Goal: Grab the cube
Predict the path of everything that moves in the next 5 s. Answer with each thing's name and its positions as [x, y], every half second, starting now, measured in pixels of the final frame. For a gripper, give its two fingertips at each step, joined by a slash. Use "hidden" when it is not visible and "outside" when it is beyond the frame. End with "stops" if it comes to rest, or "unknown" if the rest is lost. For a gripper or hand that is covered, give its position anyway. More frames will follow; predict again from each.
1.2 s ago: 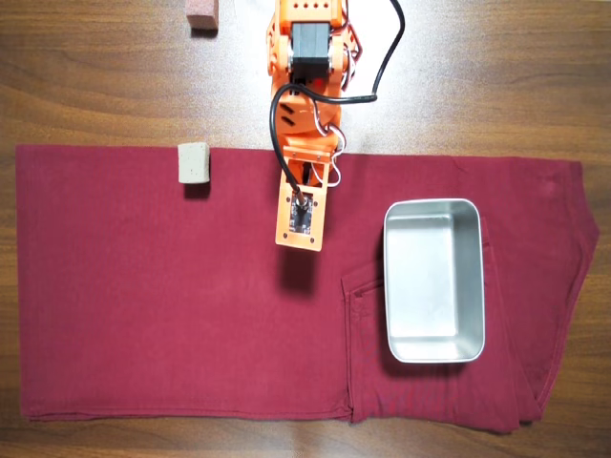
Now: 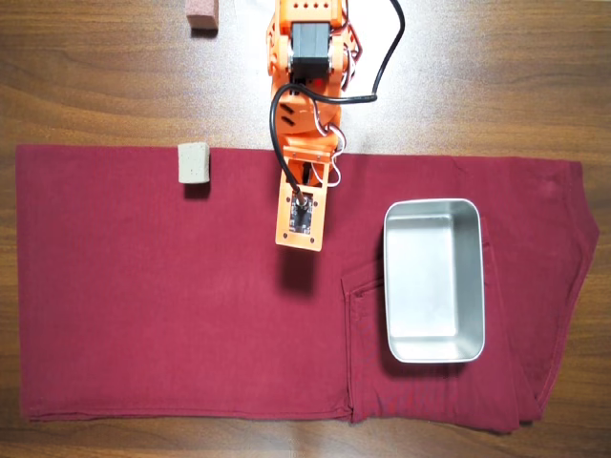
beige cube: [194, 163] [194, 163] [194, 163] [194, 163] [194, 163] hidden hidden hidden hidden [403, 236] [403, 236]
orange robot gripper: [301, 183]/[309, 184] [223, 192]/[254, 205] [145, 201]/[199, 225] [165, 165]/[226, 181] [168, 163]/[215, 178] [193, 169]/[212, 183] [292, 204]/[292, 214] [392, 239]/[372, 245] [394, 271]/[378, 274] [305, 249]/[314, 249] [302, 188]/[311, 188]

